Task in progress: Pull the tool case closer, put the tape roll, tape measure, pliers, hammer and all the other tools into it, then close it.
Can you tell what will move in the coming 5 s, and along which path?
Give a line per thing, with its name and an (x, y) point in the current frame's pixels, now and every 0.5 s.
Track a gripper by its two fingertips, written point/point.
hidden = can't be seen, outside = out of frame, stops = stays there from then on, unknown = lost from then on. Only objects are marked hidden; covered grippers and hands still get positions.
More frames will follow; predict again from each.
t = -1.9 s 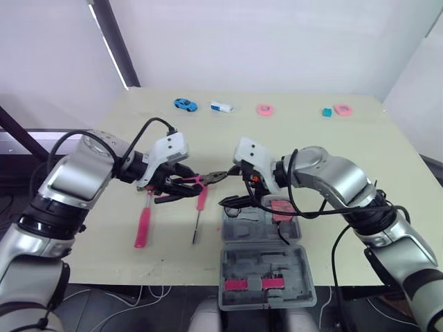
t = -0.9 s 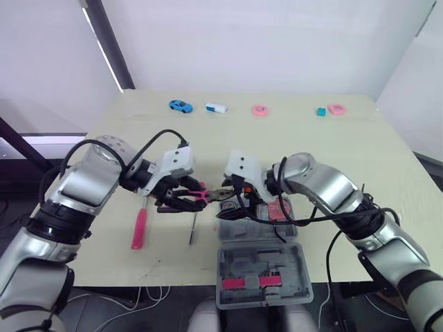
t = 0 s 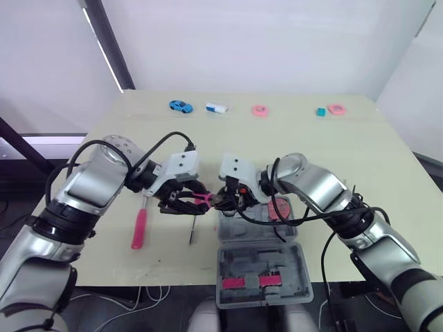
pink and black pliers: (194, 202) (234, 212) (270, 218) (262, 221) (254, 225) (248, 228) (248, 228) (245, 230) stops
grey tool case: (262, 252) (261, 252) (261, 251) (259, 252) (258, 252) (257, 252) (257, 252) (253, 255) stops
clear tester screwdriver: (341, 196) hidden (341, 196) (341, 196) (341, 196) (340, 196) (340, 196) (333, 200) (333, 200) (334, 200) (336, 200)
left gripper: (208, 194)/(208, 210) (210, 192)/(218, 219) (166, 214)/(172, 244) (170, 215)/(175, 246) (173, 217)/(179, 248) (176, 218)/(182, 250) (178, 217)/(184, 249) (180, 219)/(185, 251) (173, 221)/(183, 245) (143, 238)/(161, 253) (108, 259)/(134, 264)
right gripper: (216, 196)/(214, 206) (252, 206)/(251, 217) (289, 212)/(289, 223) (276, 211)/(277, 225) (264, 209)/(266, 227) (253, 209)/(256, 228) (249, 218)/(251, 225) (245, 222)/(247, 225) (250, 217)/(252, 221) (307, 225)/(299, 235) (375, 236)/(355, 255)

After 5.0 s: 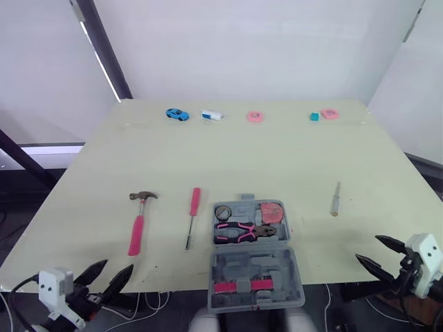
pink and black pliers: (244, 232) (245, 233) (244, 233) (246, 233) (245, 229) (243, 216) (247, 211) (250, 208) stops
grey tool case: (254, 256) (255, 257) (254, 257) (254, 257) (252, 252) (251, 238) (254, 231) (258, 228) stops
left gripper: (108, 259)/(134, 264) (164, 228)/(176, 241) (194, 246)/(197, 249) (208, 246)/(211, 249) (215, 241)/(218, 243) (215, 228)/(218, 230) (219, 222)/(222, 224) (223, 220)/(226, 221) stops
right gripper: (375, 236)/(355, 255) (323, 207)/(312, 224) (303, 239)/(300, 242) (293, 239)/(291, 243) (289, 240)/(286, 243) (285, 226)/(282, 228) (286, 219)/(284, 222) (290, 217)/(287, 220) stops

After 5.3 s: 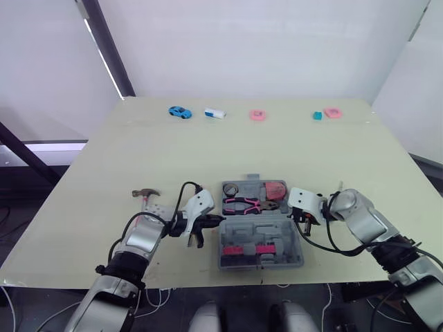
clear tester screwdriver: (338, 199) (338, 199) (338, 199) (338, 199) (337, 200) (337, 199) (337, 199) (338, 200) (335, 231) (334, 240) (334, 242)
left gripper: (223, 217)/(226, 219) (217, 219)/(220, 221) (198, 219)/(204, 221) (150, 234)/(166, 238) (130, 248)/(154, 257) (173, 217)/(191, 234) (197, 202)/(211, 228) (198, 196)/(209, 228) (195, 207)/(204, 240) (196, 212)/(205, 246) (198, 214)/(206, 249)
right gripper: (289, 214)/(287, 217) (303, 211)/(301, 214) (316, 205)/(312, 211) (350, 216)/(338, 228) (380, 230)/(358, 244) (357, 207)/(334, 214) (347, 198)/(325, 198) (342, 197)/(331, 197) (337, 228)/(330, 229) (333, 230)/(335, 239) (330, 224)/(341, 242)

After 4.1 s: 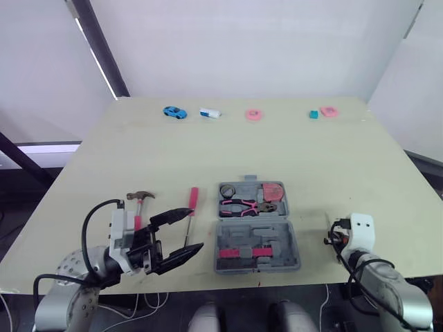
clear tester screwdriver: (334, 239) (334, 241) (334, 242) (333, 243) (338, 240) (335, 221) (325, 238) (321, 237) (320, 236) (290, 229) (261, 223)
left gripper: (194, 210)/(204, 243) (196, 212)/(205, 247) (199, 215)/(206, 250) (201, 218)/(208, 253) (201, 219)/(209, 254) (203, 217)/(211, 251) (204, 214)/(213, 247) (205, 218)/(211, 254) (206, 216)/(212, 252) (189, 218)/(194, 253) (173, 219)/(177, 253)
right gripper: (336, 235)/(330, 237) (333, 229)/(336, 240) (330, 223)/(342, 243) (326, 225)/(350, 250) (332, 244)/(336, 250) (324, 213)/(323, 220) (320, 229)/(316, 232) (320, 223)/(300, 230) (322, 234)/(315, 236) (293, 228)/(288, 230) (263, 221)/(262, 225)

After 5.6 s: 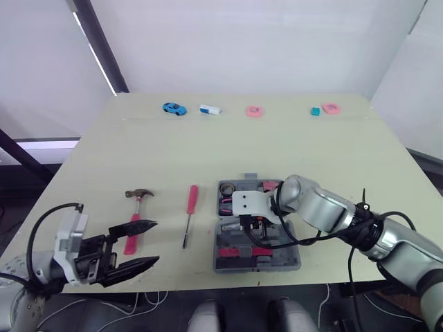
left gripper: (157, 223)/(159, 257) (159, 224)/(161, 259) (161, 226)/(162, 262) (162, 226)/(163, 262) (164, 226)/(166, 262) (169, 225)/(171, 260) (175, 223)/(178, 258) (175, 222)/(179, 257) (174, 223)/(183, 252) (146, 243)/(162, 259) (127, 248)/(149, 256)
right gripper: (246, 223)/(246, 228) (247, 225)/(247, 230) (245, 226)/(245, 230) (244, 226)/(244, 230) (244, 223)/(244, 229) (244, 221)/(244, 227) (244, 221)/(244, 224) (244, 222)/(244, 225) (249, 219)/(248, 223) (316, 218)/(305, 233) (356, 222)/(341, 243)

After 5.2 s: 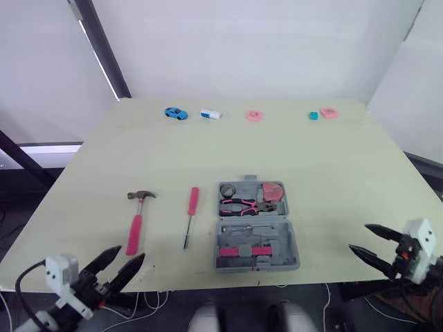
pink-handled hammer: (137, 221) (138, 220) (138, 219) (139, 219) (140, 219) (141, 218) (138, 217) (143, 225) (148, 233) (188, 229) (229, 228)
left gripper: (121, 246)/(145, 253) (119, 233)/(144, 236) (117, 220)/(143, 219) (114, 207)/(143, 203) (129, 203)/(153, 199) (138, 200)/(151, 198) (139, 199)/(146, 198) (156, 205)/(162, 206) (174, 211)/(178, 214) (218, 214)/(221, 219) (257, 223)/(260, 228)
right gripper: (365, 225)/(349, 246) (334, 209)/(321, 235) (303, 193)/(293, 223) (273, 177)/(266, 212) (273, 178)/(267, 213) (275, 177)/(269, 212) (276, 178)/(270, 213) (279, 185)/(273, 221) (282, 192)/(276, 229) (307, 202)/(302, 239) (342, 214)/(338, 251)

